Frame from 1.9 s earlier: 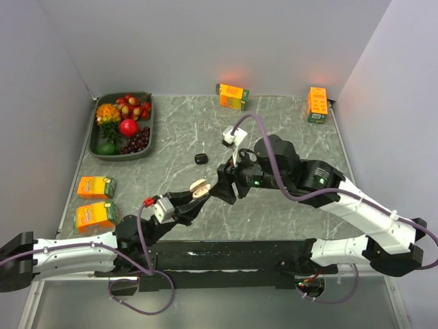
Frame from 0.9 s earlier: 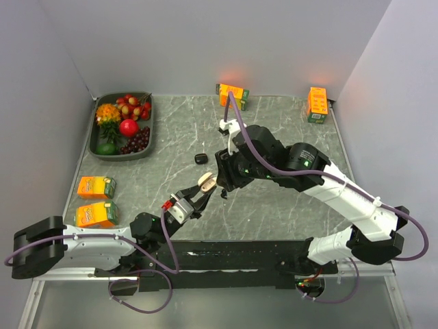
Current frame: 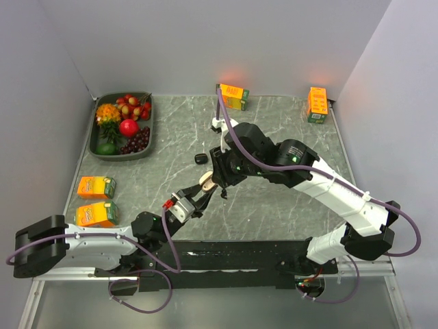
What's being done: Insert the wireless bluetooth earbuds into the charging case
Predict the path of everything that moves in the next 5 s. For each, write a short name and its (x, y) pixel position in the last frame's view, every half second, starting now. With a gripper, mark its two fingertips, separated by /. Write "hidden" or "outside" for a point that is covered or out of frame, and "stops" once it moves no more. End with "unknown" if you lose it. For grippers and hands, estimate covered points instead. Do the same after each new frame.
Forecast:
beige earbud charging case: (208, 181) (209, 180) (209, 178) (209, 177) (209, 177) (184, 173) (183, 184) (186, 187) stops
robot's left gripper: (212, 180)/(217, 184) (213, 178)/(218, 183) (213, 175)/(218, 179) (212, 175)/(217, 179) (212, 175)/(217, 179) (193, 171)/(198, 175) (190, 186)/(194, 190) (192, 188)/(196, 192) stops
robot's right gripper: (214, 179)/(221, 175) (216, 177)/(219, 176) (216, 175)/(219, 174) (215, 175)/(218, 175) (208, 178)/(219, 177) (241, 168)/(252, 167) (223, 182)/(234, 179) (222, 186)/(233, 180) (223, 182)/(233, 178) (222, 181)/(230, 177) (220, 179)/(226, 177)

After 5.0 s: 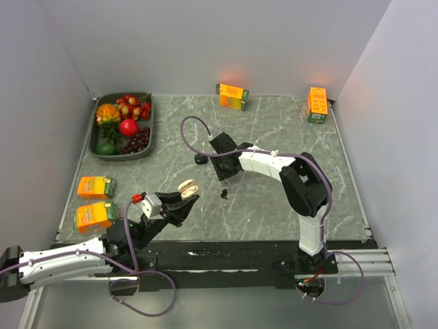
beige earbud charging case: (188, 189) (190, 190) (187, 188) (184, 185) (187, 180) (192, 174) (199, 180) (202, 184) stops
beige earbud: (226, 182) (226, 182) hidden hidden hidden (215, 171) (202, 178) hidden hidden hidden hidden
robot's left gripper: (194, 190)/(198, 194) (195, 191)/(199, 195) (195, 191)/(199, 195) (192, 188)/(196, 192) (191, 181)/(196, 185) (198, 174)/(202, 178) (209, 179)/(212, 184) (211, 184)/(214, 190) stops
robot's right gripper: (220, 179)/(225, 176) (222, 179)/(224, 178) (222, 178)/(224, 177) (228, 174)/(229, 174) (222, 145)/(223, 145) (217, 167)/(217, 166) (199, 178)/(199, 176) (198, 181)/(197, 179) stops

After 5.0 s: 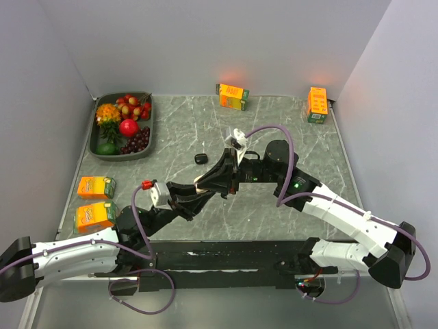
robot's right gripper: (197, 183)/(198, 181) (199, 184)/(200, 179) (207, 168)/(209, 163) (197, 182)/(197, 182) (201, 187)/(210, 171) (199, 184)/(212, 166) (202, 180)/(217, 163) (206, 172)/(222, 155) (189, 164)/(203, 150) (196, 172)/(202, 165) (202, 178)/(205, 174)

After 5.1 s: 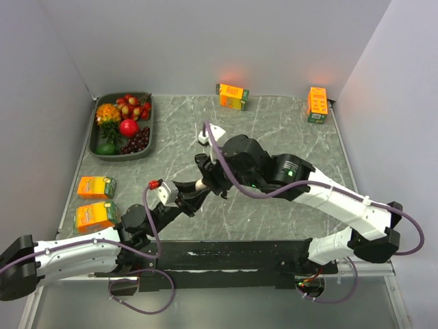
beige earbud charging case: (202, 184) (192, 150) (189, 149) (192, 145) (191, 146) hidden hidden hidden hidden hidden hidden
robot's left gripper: (207, 181)/(211, 185) (194, 155)/(198, 156) (193, 157)/(195, 155) (194, 150)/(197, 148) (190, 151)/(197, 147) (178, 153)/(195, 145) (190, 161)/(209, 153) (192, 167)/(212, 159) (191, 163)/(208, 156) (191, 163)/(207, 159) (192, 163)/(205, 161)
robot's right gripper: (203, 180)/(213, 170) (223, 171)/(236, 162) (225, 170)/(238, 163) (224, 170)/(237, 163) (224, 170)/(238, 162) (225, 170)/(238, 162) (227, 171)/(241, 164) (232, 171)/(246, 165) stops

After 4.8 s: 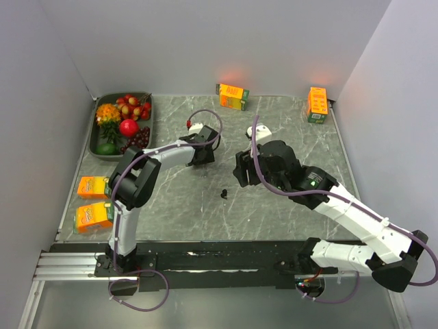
black earbud charging case: hidden hidden hidden (202, 175) (206, 179) (209, 183) (209, 183) (208, 183) (208, 182) (207, 180) (206, 179)
robot's left gripper: (192, 163)/(207, 160) (192, 163)/(204, 161) (189, 170)/(201, 169) (197, 172)/(206, 182) (203, 176)/(212, 188) (205, 177)/(214, 190) (205, 177)/(214, 190) (204, 177)/(214, 190) (203, 177)/(213, 189) stops
robot's right gripper: (234, 171)/(248, 165) (234, 171)/(248, 165) (237, 167)/(251, 161) (224, 166)/(239, 158) (207, 175)/(224, 165) (205, 177)/(219, 167) (205, 178)/(216, 171) (207, 179)/(212, 176) (208, 178)/(212, 175) (208, 178)/(213, 175) (212, 177)/(220, 172)

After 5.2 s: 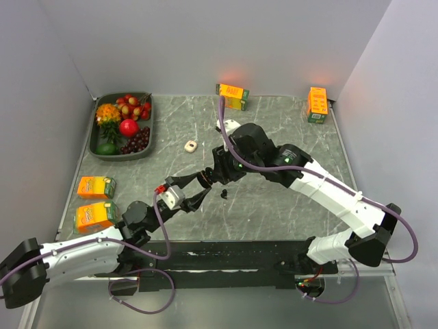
black earbud charging case: (206, 178) (204, 177) (203, 176) (205, 178) (207, 178) (211, 177) (221, 180) (227, 189) (225, 194) stops
robot's left gripper: (200, 174)/(211, 187) (196, 172)/(207, 184) (196, 172)/(207, 184) (199, 173)/(209, 186) (200, 173)/(211, 186) (196, 171)/(213, 193) (196, 172)/(211, 195) (215, 182)/(222, 205) (222, 185)/(225, 207) (224, 190)/(226, 207) (225, 193)/(226, 206)
robot's right gripper: (213, 176)/(222, 171) (216, 172)/(230, 166) (207, 169)/(217, 168) (206, 170)/(213, 169) (208, 170)/(211, 170) (212, 171)/(212, 171) (223, 174)/(223, 174) (230, 179)/(231, 178) (222, 185)/(223, 184) stops

